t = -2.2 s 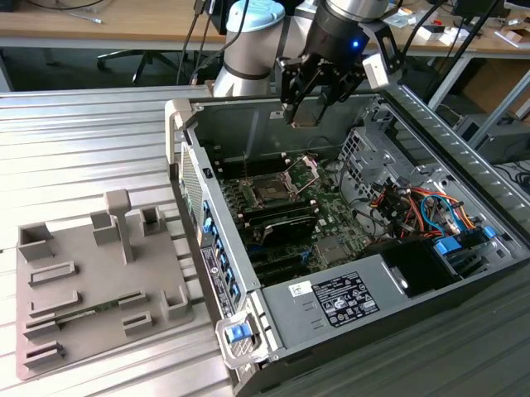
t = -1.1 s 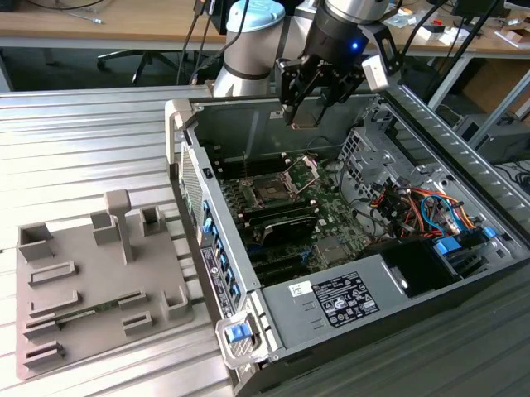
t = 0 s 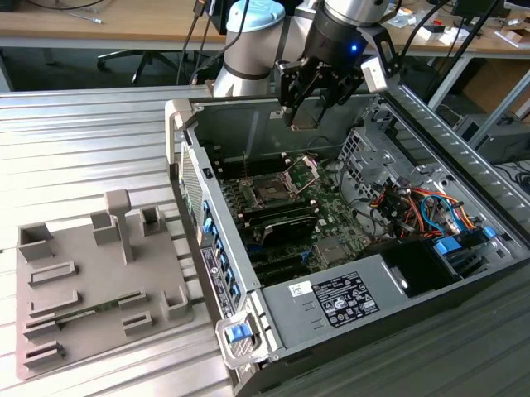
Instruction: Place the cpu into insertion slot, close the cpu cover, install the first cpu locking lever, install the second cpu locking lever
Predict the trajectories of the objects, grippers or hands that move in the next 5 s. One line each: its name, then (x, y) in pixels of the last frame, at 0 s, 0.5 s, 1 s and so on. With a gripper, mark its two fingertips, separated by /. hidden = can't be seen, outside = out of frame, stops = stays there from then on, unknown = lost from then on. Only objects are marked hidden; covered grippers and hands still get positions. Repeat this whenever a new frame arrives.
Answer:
square silver CPU: (303, 120) (303, 120) (303, 121) (301, 124) (300, 126) (297, 127) (296, 128) (295, 129) (293, 130) stops
gripper: (314, 119)/(290, 121) (314, 119)/(290, 122) (313, 120)/(290, 122) (310, 127)/(287, 129) (310, 127)/(287, 129) (309, 127)/(285, 130) (308, 128)/(284, 130) (307, 128)/(283, 130) (304, 129)/(281, 131) stops

